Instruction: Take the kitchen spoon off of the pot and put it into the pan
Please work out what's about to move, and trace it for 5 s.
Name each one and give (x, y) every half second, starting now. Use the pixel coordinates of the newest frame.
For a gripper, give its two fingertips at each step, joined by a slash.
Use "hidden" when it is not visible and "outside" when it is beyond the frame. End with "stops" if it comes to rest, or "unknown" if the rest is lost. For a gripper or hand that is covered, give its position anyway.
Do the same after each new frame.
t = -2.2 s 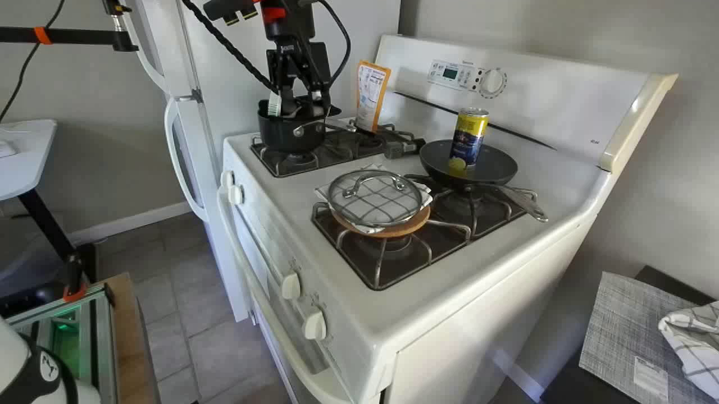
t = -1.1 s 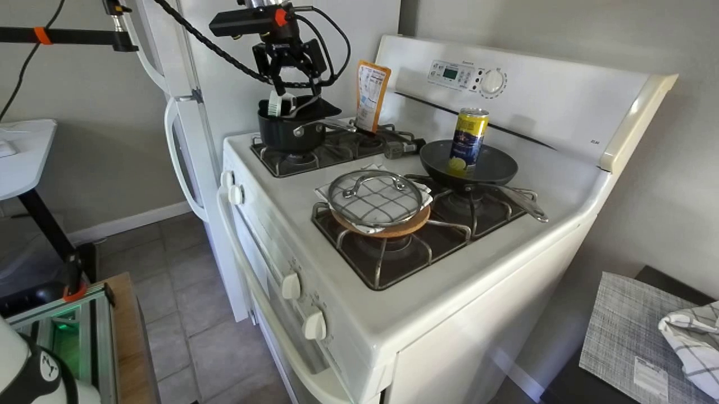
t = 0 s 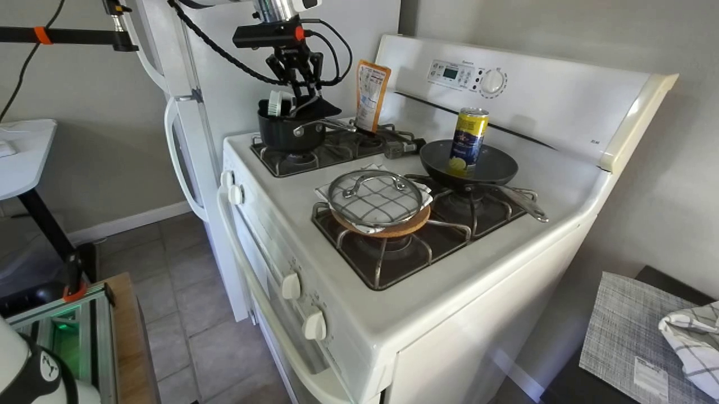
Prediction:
metal kitchen spoon: (299, 108) (299, 108) (299, 108) (299, 108) (299, 108) (298, 109) (297, 108) (297, 86) (308, 67) (330, 61) (362, 62)
gripper: (313, 96)/(300, 96) (314, 101)/(302, 101) (314, 107)/(305, 106) (314, 104)/(304, 104) (310, 104)/(300, 103) (310, 110)/(303, 110) (307, 110)/(304, 110) (304, 88)/(301, 89) (286, 60)/(283, 61) (334, 57)/(331, 58) (355, 56)/(351, 57)

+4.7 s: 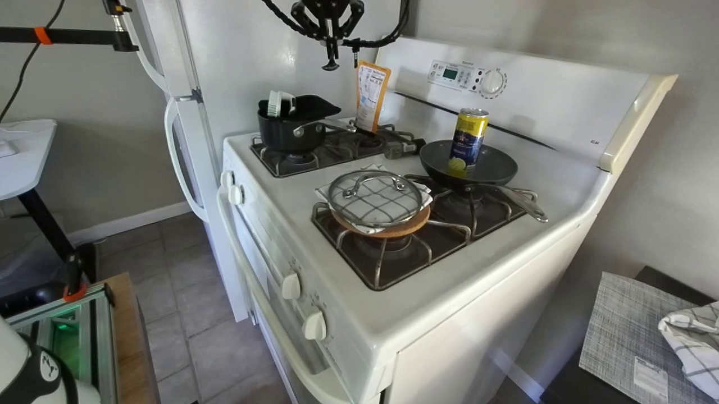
metal kitchen spoon: (331, 62) (388, 63) (440, 77) (443, 97) (427, 115) (420, 117) (425, 108) (427, 118) (430, 128) (433, 138) (435, 142)
gripper: (336, 57)/(332, 57) (392, 57)/(389, 58) (437, 73)/(433, 74) (448, 95)/(444, 96) (427, 106)/(424, 107) (417, 120)/(414, 121) (419, 110)/(416, 111) (423, 107)/(420, 108) (423, 122)/(420, 123) (426, 136)/(423, 136) (429, 143)/(426, 144)

